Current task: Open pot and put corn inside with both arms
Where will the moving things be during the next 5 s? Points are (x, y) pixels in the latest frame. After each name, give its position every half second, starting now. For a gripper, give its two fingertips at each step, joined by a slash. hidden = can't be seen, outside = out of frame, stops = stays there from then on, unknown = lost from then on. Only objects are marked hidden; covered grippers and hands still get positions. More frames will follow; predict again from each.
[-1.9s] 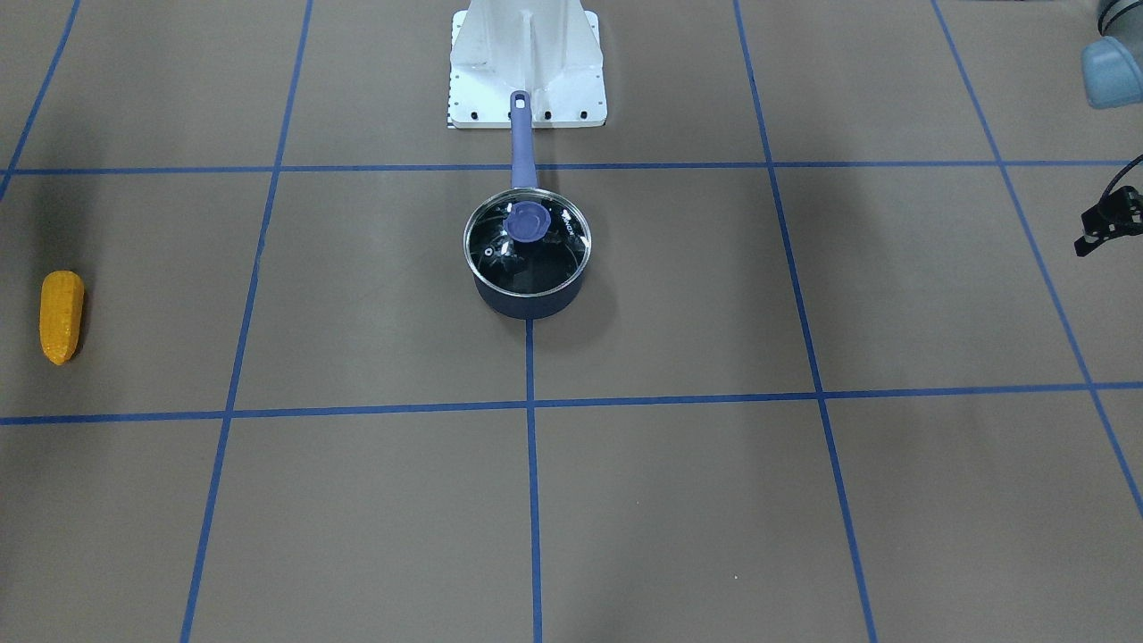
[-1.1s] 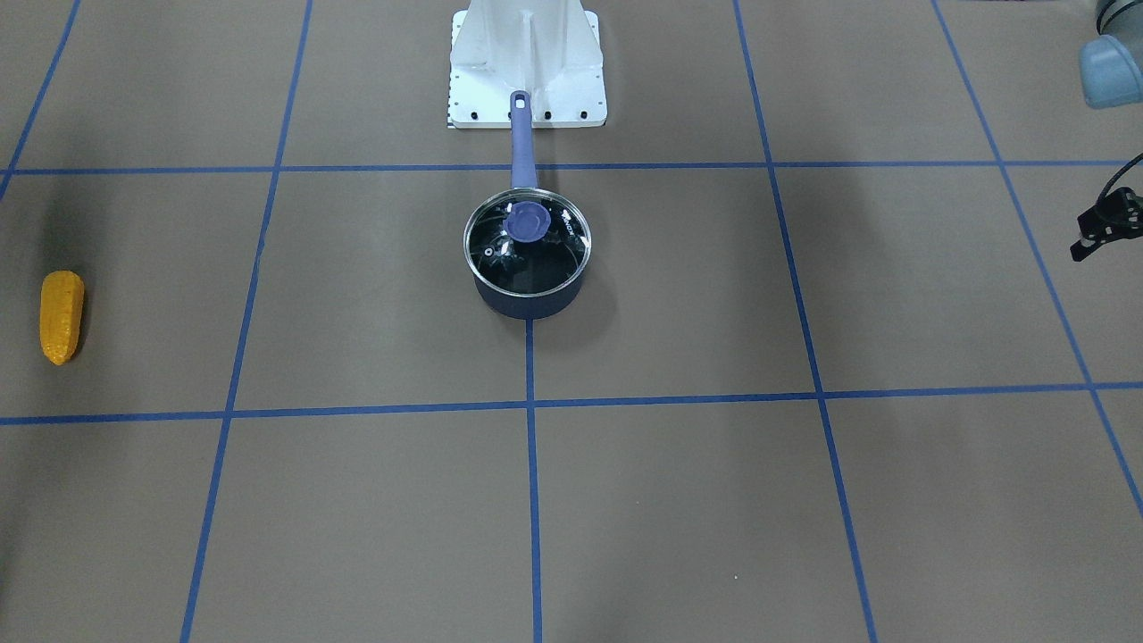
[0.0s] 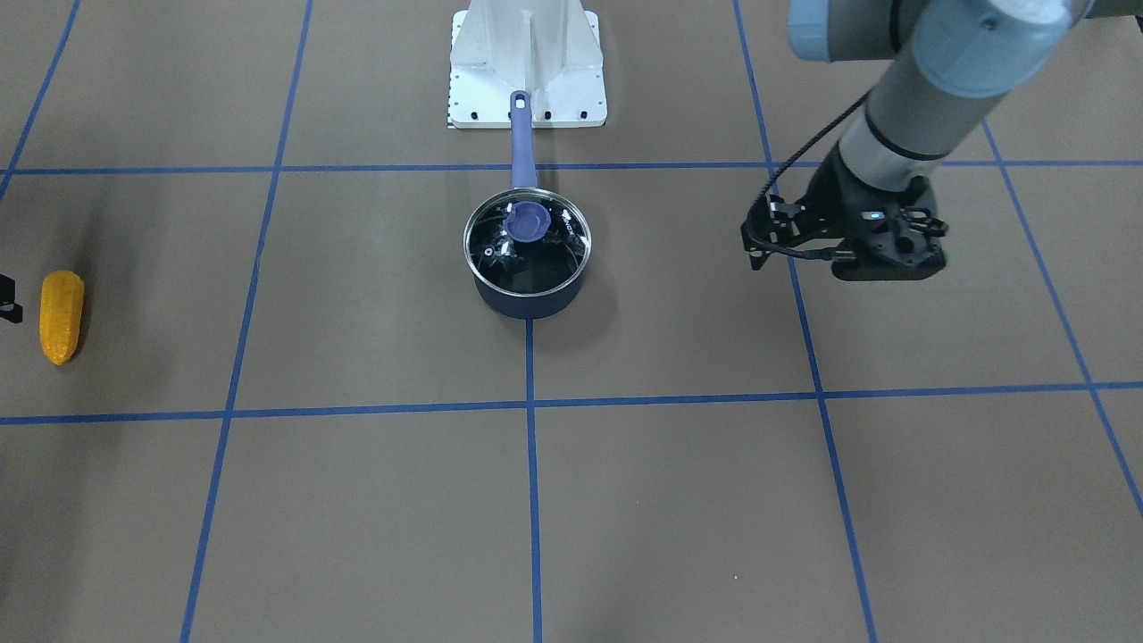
yellow corn cob: (61, 316) (61, 316) (61, 316) (61, 316) (61, 316) (62, 319) (65, 323) (69, 328) (95, 339) (113, 345) (115, 347)
robot's left gripper: (834, 266)/(759, 266) (692, 244)/(618, 247) (629, 231)/(556, 232) (618, 230)/(545, 231) (618, 231)/(545, 231) (620, 231)/(546, 232) (621, 232)/(548, 233) (621, 232)/(548, 233) (594, 220)/(524, 222) (572, 213)/(505, 213) (558, 225)/(493, 223)
robot's right gripper: (17, 317)/outside (40, 317)/outside (79, 310)/(4, 330) (84, 299)/(11, 321) (93, 295)/(22, 317) (94, 296)/(30, 317) (88, 299)/(39, 314) (92, 308)/(62, 319) (118, 320)/(88, 332) (132, 321)/(101, 333) (136, 323)/(106, 335)

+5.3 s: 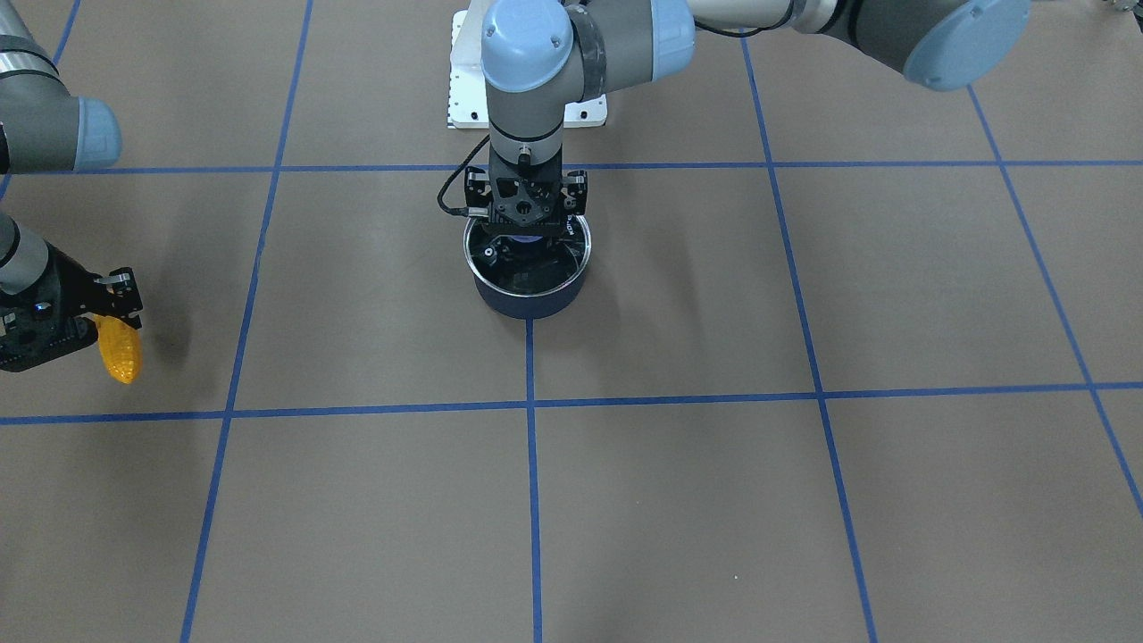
yellow corn cob: (116, 348) (183, 329) (250, 310) (332, 287) (427, 260) (470, 256) (503, 258) (536, 259) stops
glass lid with blue knob: (527, 241) (544, 247) (561, 253) (606, 264) (679, 281) (737, 291) (792, 300) (847, 309) (877, 315) stops
robot's left gripper: (557, 228)/(496, 226) (549, 228)/(504, 225) (566, 230)/(519, 227) (637, 246)/(588, 242) (711, 263)/(661, 257) (770, 276)/(720, 268) (798, 282)/(748, 274) (870, 295)/(822, 285) (926, 310)/(882, 299) (919, 309)/(877, 299) (924, 308)/(873, 296)
robot's right gripper: (136, 324)/(106, 335) (148, 324)/(117, 335) (227, 292)/(195, 304) (355, 259)/(325, 270) (446, 233)/(418, 243) (511, 228)/(483, 235) (529, 211)/(503, 217) (548, 199)/(488, 215) (542, 203)/(477, 221) (533, 208)/(466, 227) (525, 215)/(458, 234)

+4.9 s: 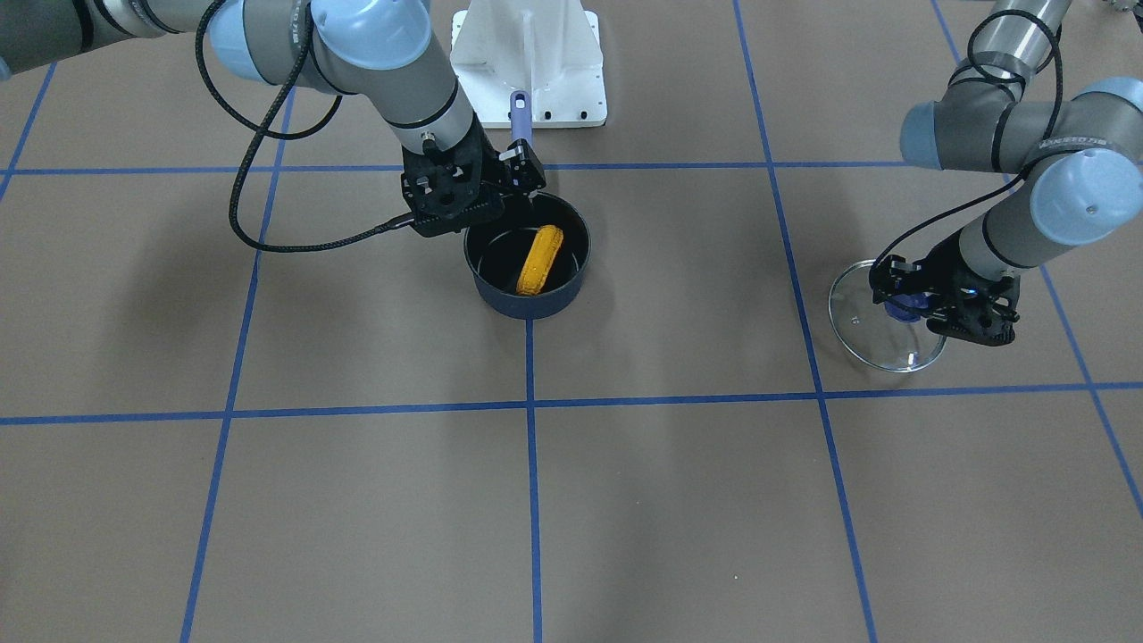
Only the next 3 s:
robot's left gripper: (919, 309)/(875, 299) (969, 303)/(906, 291) (1134, 272)/(1064, 263) outside/(1117, 240) outside/(1121, 239) stops
robot's right gripper: (527, 213)/(460, 231) (506, 234)/(436, 253) (419, 279)/(343, 303) (261, 329)/(176, 340) (39, 332)/outside outside outside

